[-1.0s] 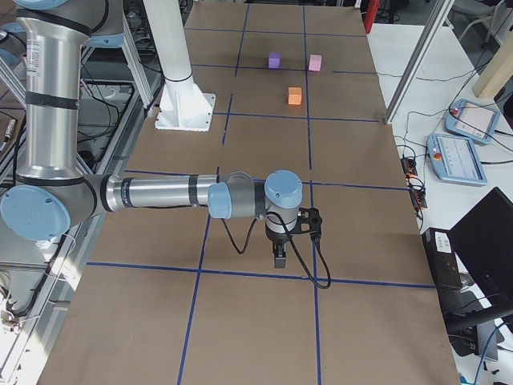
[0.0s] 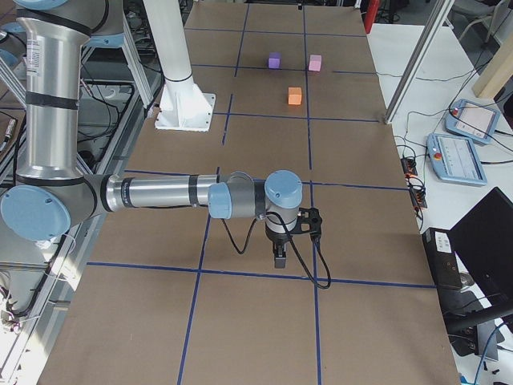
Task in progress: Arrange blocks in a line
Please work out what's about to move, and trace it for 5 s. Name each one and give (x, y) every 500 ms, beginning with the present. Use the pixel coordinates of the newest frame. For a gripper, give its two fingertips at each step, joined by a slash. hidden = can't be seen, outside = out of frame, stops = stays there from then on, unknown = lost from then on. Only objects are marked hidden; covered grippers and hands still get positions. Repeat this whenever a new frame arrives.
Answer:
orange block: (295, 96) (295, 96) (295, 96) (295, 96) (295, 96) (295, 94) (295, 89) (294, 84) (294, 76) (295, 69) (295, 62)
right gripper: (300, 10)/(300, 8) (308, 29)/(308, 28) (307, 55)/(307, 53) (305, 81)/(305, 79) (302, 91)/(302, 89) (298, 96)/(298, 93) (297, 92)/(297, 89) (295, 88)/(295, 85) (295, 80)/(295, 77) (296, 71)/(296, 69) (297, 62)/(297, 60)

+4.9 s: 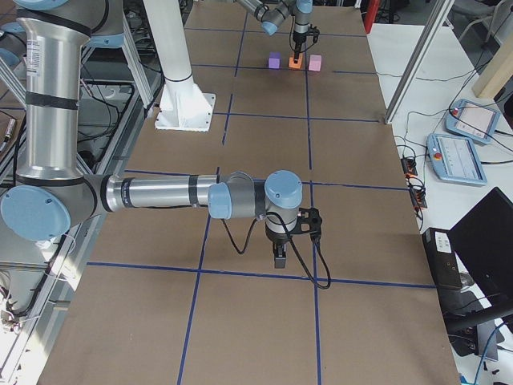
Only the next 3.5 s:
right gripper: (296, 63)/(296, 61) (302, 53)/(302, 51) outside outside outside outside outside outside

